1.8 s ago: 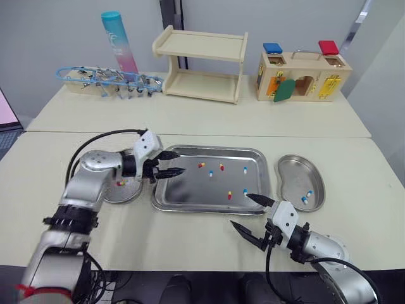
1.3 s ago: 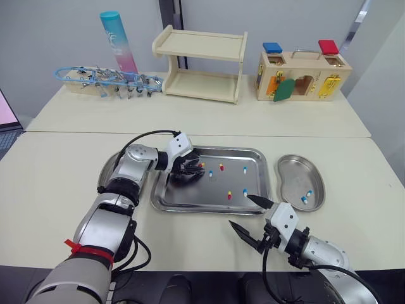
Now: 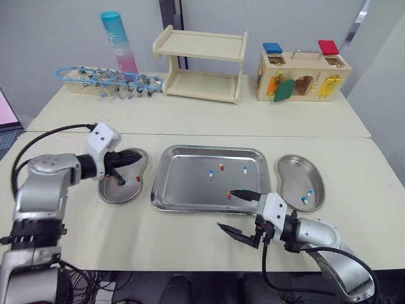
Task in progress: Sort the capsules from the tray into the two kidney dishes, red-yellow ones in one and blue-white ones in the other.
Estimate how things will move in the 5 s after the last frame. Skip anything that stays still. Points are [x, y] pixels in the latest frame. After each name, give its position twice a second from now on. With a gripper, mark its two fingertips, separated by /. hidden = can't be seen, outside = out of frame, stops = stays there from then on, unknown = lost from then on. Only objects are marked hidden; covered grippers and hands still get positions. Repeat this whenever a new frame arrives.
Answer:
left gripper: [141, 155]/[142, 157] [127, 166]/[129, 168] [109, 163]/[121, 168] [99, 179]/[116, 190] [92, 202]/[112, 218] [98, 216]/[119, 237] [145, 200]/[161, 227] [150, 201]/[166, 227] [153, 200]/[169, 228] stops
right gripper: [228, 192]/[217, 224] [224, 195]/[215, 229] [225, 196]/[217, 230] [267, 198]/[258, 229] [319, 201]/[308, 228] [360, 201]/[347, 225] [339, 191]/[328, 214] [259, 176]/[256, 192] [215, 170]/[208, 180] [211, 170]/[207, 177] [211, 171]/[207, 176]

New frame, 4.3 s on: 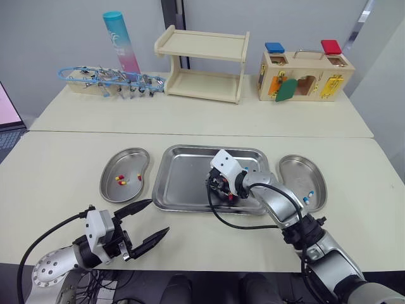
left gripper: [153, 199]/[170, 227] [154, 199]/[170, 227] [154, 199]/[171, 227] [168, 201]/[180, 233] [182, 202]/[189, 239] [146, 204]/[159, 234] [78, 207]/[103, 221] [53, 214]/[82, 224] [60, 211]/[87, 222] [102, 190]/[123, 211] [195, 171]/[201, 201]
right gripper: [212, 170]/[207, 178] [211, 170]/[206, 176] [211, 172]/[207, 177] [252, 172]/[246, 180] [294, 173]/[284, 183] [316, 183]/[307, 196] [327, 198]/[319, 216] [341, 214]/[330, 240] [322, 214]/[315, 245] [292, 207]/[281, 238] [281, 210]/[268, 239]

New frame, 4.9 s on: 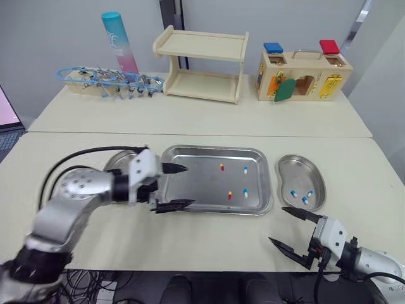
red-yellow capsule: hidden [119, 178] [119, 178] [119, 178] [120, 178] hidden [120, 178] [112, 185] [108, 189] stops
red-yellow capsule: [230, 195] [230, 195] [230, 195] [231, 194] [231, 194] hidden hidden [125, 162] [125, 163] stops
red-yellow capsule: hidden hidden [122, 183] [123, 183] [123, 183] hidden [123, 183] [113, 194] [109, 199] stops
left gripper: [188, 169]/[195, 201] [223, 179]/[224, 199] [234, 185]/[235, 203] [235, 189]/[236, 197] [227, 185]/[228, 190] [177, 163]/[179, 167] [122, 165]/[126, 166] [104, 159]/[119, 162] [78, 178]/[101, 183] [47, 213]/[75, 220] [46, 220]/[74, 229]
right gripper: [282, 208]/[268, 237] [280, 217]/[266, 246] [280, 217]/[264, 245] [278, 216]/[262, 244] [274, 212]/[259, 239] [258, 201]/[246, 232] [239, 191]/[232, 224] [242, 191]/[235, 224] [284, 191]/[276, 221] [351, 191]/[342, 218] [341, 194]/[336, 223]

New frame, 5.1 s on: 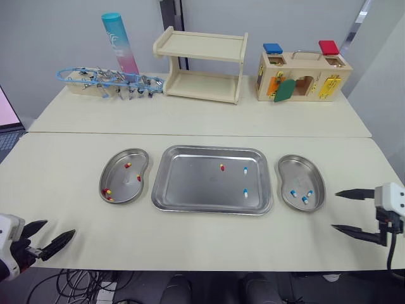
red-yellow capsule: [222, 167] [223, 167] [222, 167] [222, 167] [223, 167] hidden hidden hidden [116, 177] [113, 180] [113, 180]
left gripper: [47, 220]/[75, 230] [87, 198]/[109, 213] [164, 167]/[177, 191] [199, 160]/[208, 178] [220, 162]/[226, 174] [228, 165]/[230, 171] [221, 156]/[223, 162] [135, 155]/[137, 158] [113, 157]/[125, 160] [101, 158]/[122, 162] [101, 177]/[123, 187]
right gripper: [335, 194]/[331, 225] [268, 197]/[254, 224] [256, 194]/[239, 219] [252, 193]/[233, 217] [250, 193]/[230, 217] [252, 194]/[231, 218] [248, 192]/[228, 216] [223, 182]/[214, 213] [215, 182]/[208, 213] [216, 183]/[208, 215] [264, 187]/[255, 217]

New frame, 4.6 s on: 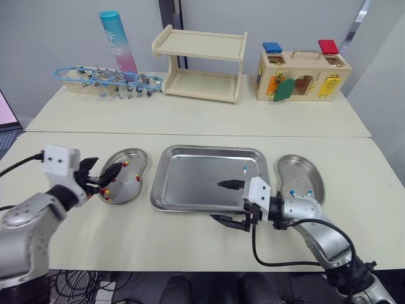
left gripper: [99, 158]/[122, 163] [102, 182]/[123, 193] [106, 206]/[125, 224] [118, 218]/[134, 242] [143, 213]/[156, 241] [158, 210]/[169, 242] [161, 211]/[172, 243] [165, 209]/[176, 241] [167, 207]/[179, 238] [168, 205]/[181, 236] [171, 203]/[184, 234]
right gripper: [217, 184]/[209, 215] [275, 188]/[266, 218] [334, 192]/[324, 220] [356, 191]/[345, 217] [323, 180]/[313, 209] [295, 176]/[288, 201] [276, 181]/[272, 197] [263, 182]/[259, 196] [256, 185]/[252, 195] [249, 188]/[246, 194] [245, 190]/[242, 194]

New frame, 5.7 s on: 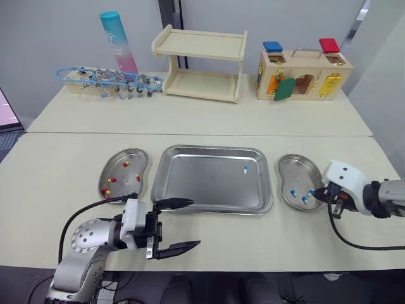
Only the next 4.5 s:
blue-white capsule: [313, 192] [304, 193] [304, 193] [304, 193] [304, 193] [304, 193] [304, 193] hidden hidden hidden
left gripper: [195, 201]/[201, 241] [198, 201]/[204, 241] [108, 207]/[126, 232] [45, 212]/[73, 225] [94, 209]/[116, 228] [142, 206]/[160, 231] [167, 209]/[182, 237] [170, 209]/[185, 238] [173, 209]/[189, 240] [176, 210]/[191, 241]
right gripper: [314, 190]/[312, 195] [316, 181]/[306, 194] [339, 190]/[330, 211] [357, 197]/[349, 225] [356, 199]/[348, 227] [356, 201]/[348, 229] [341, 190]/[331, 215] [301, 180]/[291, 200] [260, 170]/[251, 185] [244, 167]/[240, 174]

